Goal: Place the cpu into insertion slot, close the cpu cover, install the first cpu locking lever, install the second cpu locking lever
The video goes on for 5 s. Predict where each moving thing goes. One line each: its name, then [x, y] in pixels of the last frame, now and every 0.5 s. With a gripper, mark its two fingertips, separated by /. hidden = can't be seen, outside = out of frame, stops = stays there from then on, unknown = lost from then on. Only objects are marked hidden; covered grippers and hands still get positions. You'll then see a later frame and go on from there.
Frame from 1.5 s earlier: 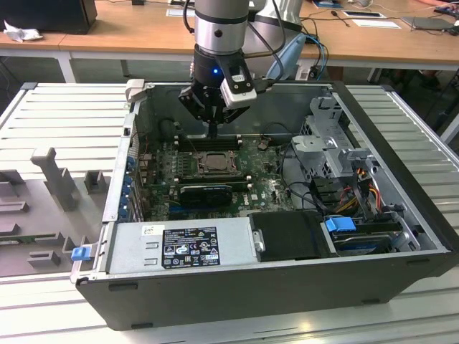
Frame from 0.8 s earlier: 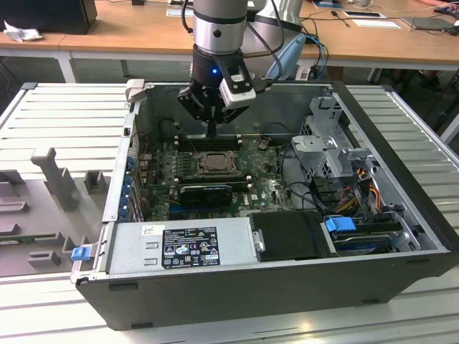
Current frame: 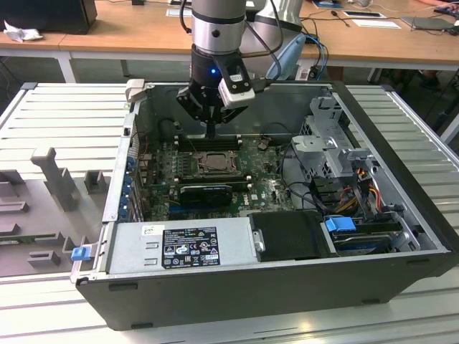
gripper: [210, 138]/[210, 138] [208, 138]/[208, 138] [203, 139]/[203, 139] [197, 140]/[197, 140] [189, 140]/[189, 140] [186, 141]/[186, 141] [184, 141]/[184, 141] [182, 142]/[181, 142] [180, 143]/[180, 143] [179, 141]/[179, 141] [178, 138]/[178, 138]

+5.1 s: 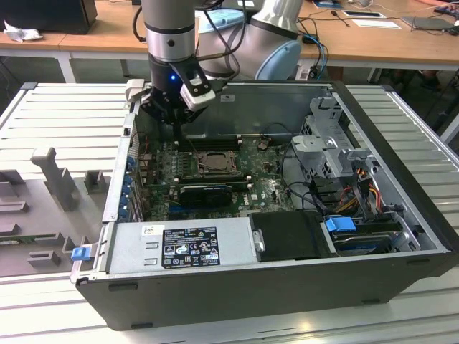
metal CPU locking lever: [191, 143] [196, 144] [202, 145] [208, 146] [212, 146] stops
gripper: [178, 137]/[178, 137] [181, 136]/[181, 136] [193, 136]/[192, 136] [206, 136]/[206, 136] [209, 135]/[209, 136] [209, 137]/[209, 137] [210, 141]/[210, 141] [213, 141]/[213, 141] [215, 141]/[214, 141] [217, 141]/[216, 141] [219, 143]/[218, 143]

